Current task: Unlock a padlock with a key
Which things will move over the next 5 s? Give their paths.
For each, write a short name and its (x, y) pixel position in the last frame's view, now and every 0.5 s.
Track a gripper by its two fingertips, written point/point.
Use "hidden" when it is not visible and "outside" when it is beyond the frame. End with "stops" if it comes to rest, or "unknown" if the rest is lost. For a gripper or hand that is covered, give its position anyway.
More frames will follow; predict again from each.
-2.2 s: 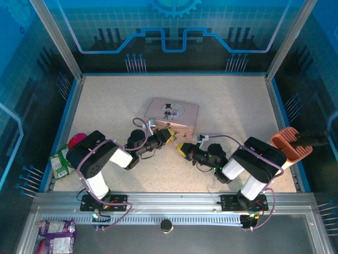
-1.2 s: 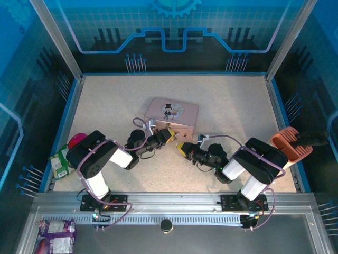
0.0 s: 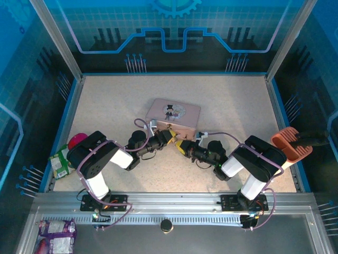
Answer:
brass padlock: (173, 137) (174, 139) (172, 141) (170, 143) (169, 144) stops
small metal key: (176, 143) (178, 146) (176, 148) (173, 150) (172, 151) (172, 152) stops
robot's left gripper: (175, 133)/(176, 132) (176, 135)/(176, 135) (172, 140)/(173, 139) (171, 140)/(172, 139) (171, 142)/(172, 141) (171, 143)/(172, 142) (171, 143)/(172, 143) (171, 143)/(172, 143) (170, 143)/(171, 142) (167, 142)/(172, 139) (148, 131)/(158, 128)
robot's right gripper: (178, 143)/(178, 143) (182, 144)/(183, 148) (182, 137)/(186, 139) (176, 156)/(181, 153) (173, 158)/(178, 153) (175, 156)/(178, 153) (173, 154)/(176, 151) (174, 152)/(175, 151) (173, 152)/(174, 152) (174, 154)/(174, 154) (172, 158)/(174, 157)

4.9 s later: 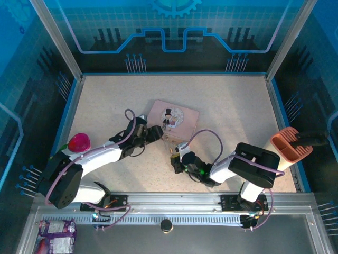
pink tin box: (172, 122) (172, 122) (172, 122) (172, 122) (172, 122) (174, 121) (176, 121) (176, 121) (176, 121) (178, 120) (180, 118)
brass padlock: (170, 147) (167, 146) (165, 146) (164, 146) (166, 146) (168, 146) (170, 146) (170, 145) (169, 145) (171, 144) (176, 141)
small metal key: (173, 155) (169, 155) (166, 155) (164, 155) (166, 155) (167, 154) (168, 153) (168, 153) (166, 152) (169, 152) (173, 149)
robot's left gripper: (152, 133)/(161, 130) (138, 124)/(149, 121) (142, 120)/(153, 119) (145, 119)/(156, 118) (143, 120)/(154, 118) (146, 122)/(156, 119) (150, 124)/(160, 122) (150, 124)/(160, 122) (150, 124)/(160, 122) (151, 125)/(160, 122) (157, 128)/(166, 126)
robot's right gripper: (173, 156)/(174, 156) (170, 156)/(174, 155) (166, 146)/(172, 146) (165, 146)/(168, 146) (169, 146)/(169, 146) (172, 145)/(172, 145) (174, 143)/(177, 144) (172, 144)/(176, 145) (171, 143)/(173, 143) (172, 142)/(172, 142) (179, 138)/(179, 139)

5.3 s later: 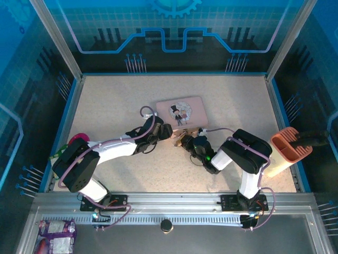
brass padlock: (180, 139) (184, 135) (189, 131) (193, 129) (196, 131) (196, 143) (192, 157) (188, 160) stops
small metal key: (176, 144) (181, 140) (185, 137) (190, 133) (194, 136) (194, 151) (194, 165) stops
robot's left gripper: (160, 130)/(169, 128) (162, 131)/(171, 129) (163, 130)/(173, 127) (163, 127)/(172, 124) (156, 124)/(166, 122) (140, 129)/(151, 129) (133, 130)/(145, 129) (132, 125)/(145, 125) (123, 122)/(136, 121) (103, 121)/(122, 115) (106, 120)/(125, 119)
robot's right gripper: (184, 137)/(184, 137) (188, 136)/(188, 136) (192, 132)/(192, 133) (197, 127)/(197, 128) (198, 126)/(199, 126) (199, 143)/(199, 144) (195, 157)/(195, 157) (187, 156)/(191, 155) (188, 148)/(194, 146) (203, 129)/(218, 125) (214, 124)/(235, 119)

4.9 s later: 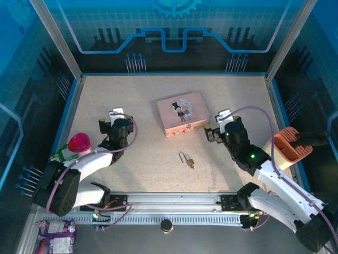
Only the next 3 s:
robot's right gripper: (211, 125)/(232, 119) (225, 130)/(245, 128) (221, 121)/(240, 119) (221, 119)/(239, 118) stops

